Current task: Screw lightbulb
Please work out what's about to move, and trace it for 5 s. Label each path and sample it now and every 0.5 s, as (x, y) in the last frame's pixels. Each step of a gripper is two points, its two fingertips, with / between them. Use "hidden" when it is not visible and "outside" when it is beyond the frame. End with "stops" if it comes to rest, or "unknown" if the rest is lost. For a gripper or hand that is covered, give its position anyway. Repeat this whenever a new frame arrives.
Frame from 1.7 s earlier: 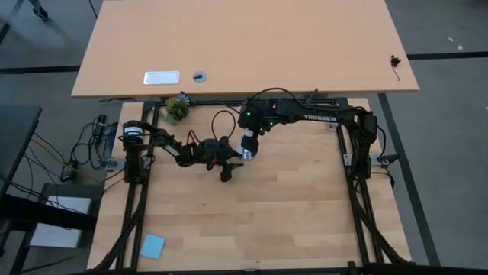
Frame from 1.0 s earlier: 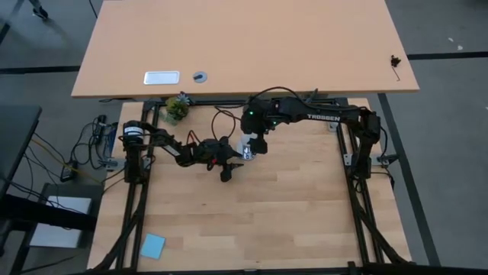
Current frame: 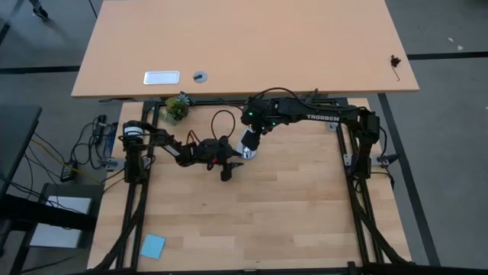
robot's right gripper: (246, 139)/(252, 130) (244, 133)/(250, 120) (248, 136)/(251, 123) (249, 146)/(249, 131) (245, 151)/(245, 136) (246, 151)/(247, 136) (247, 148)/(248, 134) (243, 145)/(244, 131) (244, 138)/(246, 127) stops

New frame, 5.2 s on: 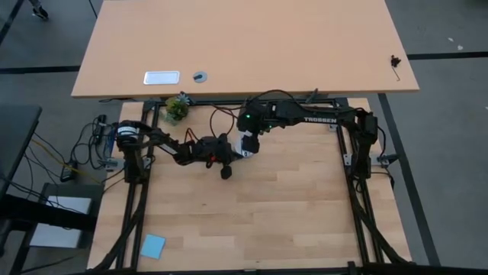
robot's right gripper: (242, 140)/(245, 126) (242, 136)/(245, 122) (247, 127)/(248, 124) (247, 133)/(247, 133) (245, 133)/(245, 132) (245, 131)/(245, 130) (242, 130)/(243, 128) (238, 127)/(240, 121) (239, 130)/(241, 121) (243, 137)/(246, 123) (244, 138)/(246, 126)

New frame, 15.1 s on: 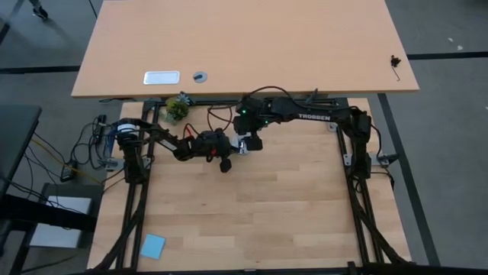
robot's right gripper: (241, 140)/(239, 126) (241, 140)/(240, 127) (239, 136)/(245, 124) (240, 139)/(239, 124) (242, 139)/(242, 126) (239, 143)/(246, 132) (240, 144)/(239, 127) (239, 143)/(240, 129) (240, 135)/(243, 121) (247, 138)/(246, 124) (244, 136)/(251, 126)

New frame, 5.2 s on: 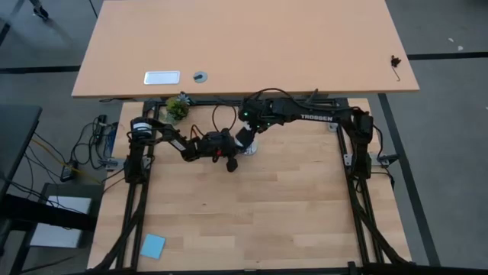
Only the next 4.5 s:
robot's right gripper: (243, 137)/(252, 128) (242, 138)/(243, 122) (248, 140)/(247, 126) (245, 138)/(251, 127) (246, 143)/(254, 130) (247, 140)/(246, 124) (247, 141)/(246, 128) (245, 136)/(252, 127) (241, 137)/(248, 125) (247, 140)/(246, 125)

